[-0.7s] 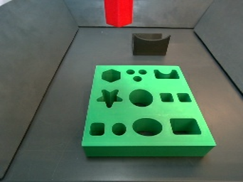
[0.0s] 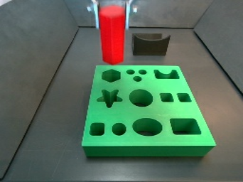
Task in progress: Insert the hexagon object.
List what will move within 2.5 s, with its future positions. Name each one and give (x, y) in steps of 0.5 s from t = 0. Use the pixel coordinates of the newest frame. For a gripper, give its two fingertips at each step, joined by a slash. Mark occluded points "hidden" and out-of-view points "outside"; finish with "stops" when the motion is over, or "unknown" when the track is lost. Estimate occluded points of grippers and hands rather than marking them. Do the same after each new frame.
red hexagonal peg: (112, 35) (111, 55) (107, 59) (106, 60) (114, 65) (110, 75)
robot gripper: (98, 29)/(127, 29) (98, 49)/(124, 50) (95, 53)/(120, 54) (93, 54)/(118, 55) (104, 59)/(126, 60) (99, 71)/(121, 72)

